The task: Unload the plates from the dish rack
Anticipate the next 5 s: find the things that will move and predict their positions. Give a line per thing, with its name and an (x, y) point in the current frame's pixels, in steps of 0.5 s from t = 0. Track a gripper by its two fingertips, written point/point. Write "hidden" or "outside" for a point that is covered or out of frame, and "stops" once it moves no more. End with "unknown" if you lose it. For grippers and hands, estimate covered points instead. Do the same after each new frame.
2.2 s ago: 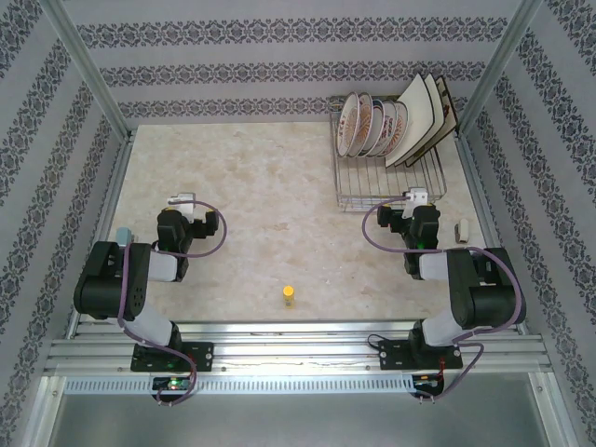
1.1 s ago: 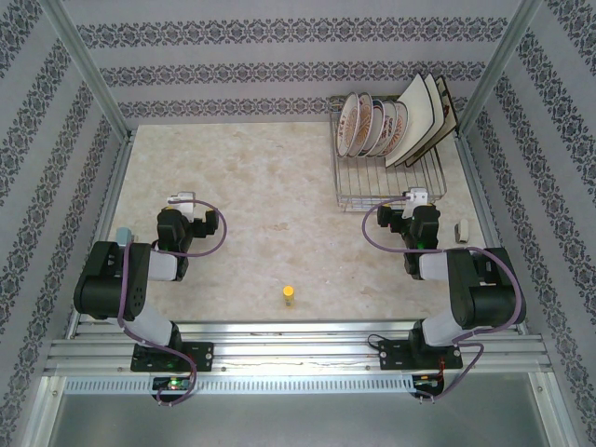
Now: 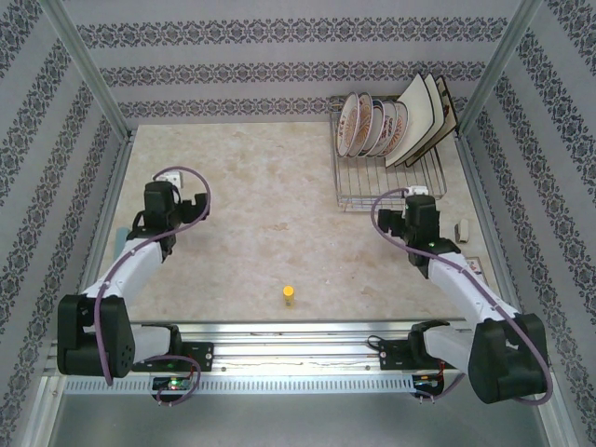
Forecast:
white plate with orange sunburst: (348, 124) (348, 124) (348, 124) (348, 124) (348, 124) (348, 124) (343, 110) (335, 86) (315, 109) (294, 133) (276, 141)
robot's left gripper: (168, 200)/(201, 198) (169, 182)/(203, 179) (186, 167)/(217, 168) (190, 171)/(220, 172) (190, 176)/(220, 177) (189, 179)/(219, 181) (186, 179)/(216, 181) (181, 181)/(212, 184) (181, 180)/(212, 182) (199, 171)/(226, 168) (223, 154)/(232, 143)
robot's right gripper: (388, 212)/(422, 214) (380, 158)/(417, 159) (338, 108)/(369, 106) (343, 107)/(366, 106) (349, 109)/(362, 109) (354, 113)/(358, 113) (358, 110)/(360, 110) (356, 74)/(358, 74) (341, 121)/(343, 122) (316, 136)/(317, 137) (295, 138)/(296, 139)

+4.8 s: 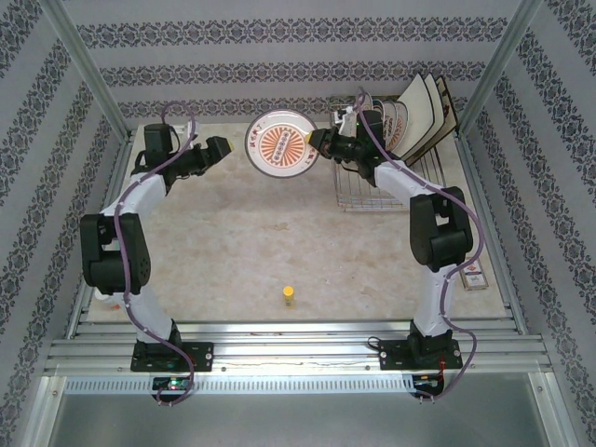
white plate with orange sunburst: (281, 144) (267, 137) (269, 141) (261, 135) (246, 141) (230, 143) (182, 154) (177, 163) (172, 162) stops
robot's left gripper: (218, 158)/(232, 147) (222, 146)/(229, 136) (225, 151)/(233, 141) (228, 152)/(235, 142) (232, 145)/(232, 144) (217, 148)/(218, 146) (167, 162)/(168, 160) (166, 175)/(167, 173) (163, 172)/(164, 169) (159, 184)/(168, 168) (147, 190)/(167, 172)
robot's right gripper: (305, 139)/(306, 140) (291, 132)/(291, 133) (294, 136)/(295, 138) (285, 130)/(286, 131) (270, 134)/(271, 135) (285, 119)/(304, 131) (336, 128)/(369, 129) (363, 145)/(397, 144) stops

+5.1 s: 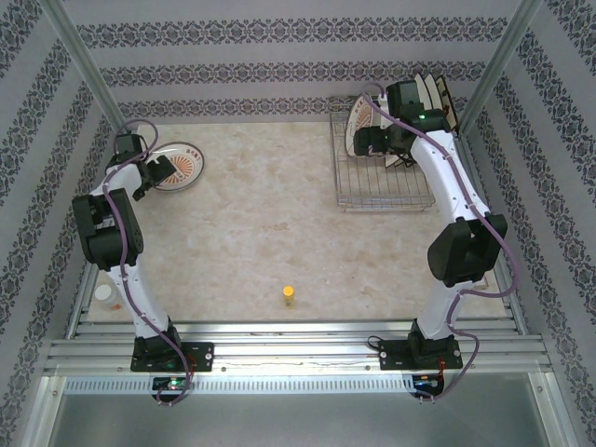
white plate with orange sunburst: (359, 124) (359, 124) (359, 124) (359, 124) (361, 122) (363, 118) (361, 110) (343, 102) (311, 144) (297, 146) (291, 141)
robot's left gripper: (143, 189)/(167, 171) (177, 161)/(210, 158) (191, 186)/(223, 187) (188, 186)/(220, 188) (187, 186)/(219, 188) (185, 186)/(218, 188) (184, 186)/(216, 189) (184, 187)/(217, 190) (184, 184)/(217, 188) (224, 172)/(249, 168) (239, 161)/(255, 151)
robot's right gripper: (362, 146)/(396, 145) (360, 113)/(395, 111) (353, 120)/(379, 119) (358, 116)/(373, 117) (363, 120)/(369, 120) (368, 119)/(369, 119) (380, 101)/(381, 101) (360, 101)/(361, 101) (336, 151)/(336, 152) (319, 153)/(320, 153) (316, 143)/(316, 143)

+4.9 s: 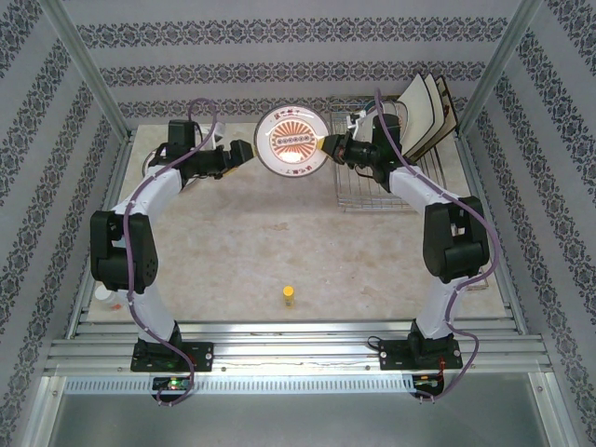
white plate with orange sunburst: (292, 141) (287, 142) (282, 142) (270, 151) (249, 154) (186, 152) (169, 162) (168, 168) stops
robot's left gripper: (239, 165)/(256, 155) (240, 160)/(255, 149) (246, 158)/(259, 148) (251, 152)/(252, 152) (232, 161)/(233, 160) (168, 164)/(169, 163) (156, 175)/(156, 173) (157, 182)/(158, 180) (157, 181)/(158, 179) (150, 185)/(158, 171) (145, 185)/(159, 173)
robot's right gripper: (316, 146)/(317, 146) (316, 142)/(317, 143) (307, 146)/(307, 147) (296, 151)/(296, 152) (300, 137)/(320, 148) (360, 150)/(393, 150) (382, 161)/(417, 159) (381, 161)/(416, 159) (378, 163)/(412, 159) (377, 160)/(412, 157) (375, 159)/(410, 155)

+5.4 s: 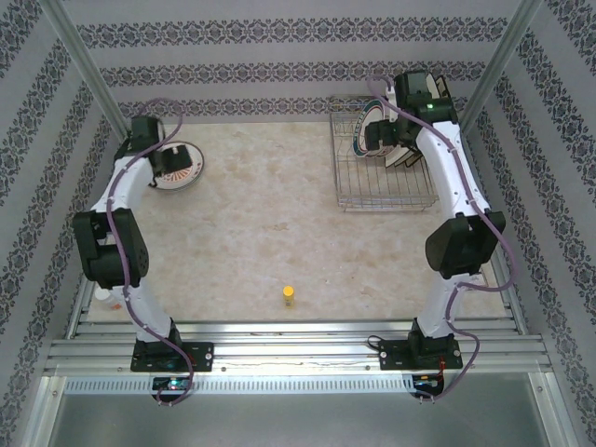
white plate with green and red rim: (370, 128) (370, 128) (370, 128) (370, 128) (370, 128) (371, 125) (364, 99) (333, 125) (310, 145) (299, 143) (275, 139)
robot's left gripper: (151, 170)/(182, 161) (176, 167)/(208, 168) (180, 176)/(212, 177) (182, 177)/(213, 178) (182, 177)/(214, 178) (183, 182)/(214, 183) (183, 182)/(214, 184) (183, 183)/(214, 185) (183, 180)/(214, 181) (209, 156)/(230, 147) (227, 149)/(236, 136)
robot's right gripper: (375, 142)/(410, 138) (366, 117)/(398, 114) (362, 126)/(389, 124) (363, 124)/(382, 124) (376, 122)/(377, 122) (377, 119)/(378, 119) (381, 90)/(382, 90) (356, 120)/(357, 120) (332, 150)/(333, 151) (325, 144)/(325, 144) (295, 147)/(296, 147)

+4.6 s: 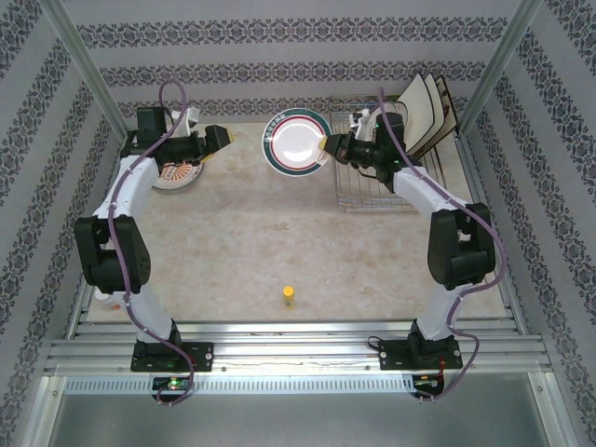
white plate with green and red rim: (297, 142) (270, 138) (261, 137) (256, 137) (222, 137) (190, 149) (181, 158) (174, 163) stops
robot's left gripper: (216, 150)/(232, 140) (228, 148)/(237, 136) (237, 146)/(240, 142) (239, 146)/(240, 145) (211, 150)/(211, 149) (176, 165)/(176, 164) (172, 173)/(172, 172) (165, 177)/(165, 176) (162, 177)/(163, 176) (160, 179)/(162, 173) (155, 181)/(162, 174)
robot's right gripper: (320, 145)/(320, 146) (291, 143)/(291, 143) (281, 137)/(281, 137) (277, 130)/(288, 143) (338, 116)/(368, 122) (376, 149)/(410, 148) (377, 156)/(411, 154) (376, 157)/(410, 155) (371, 156)/(405, 152) (370, 153)/(404, 149) (367, 152)/(401, 148)

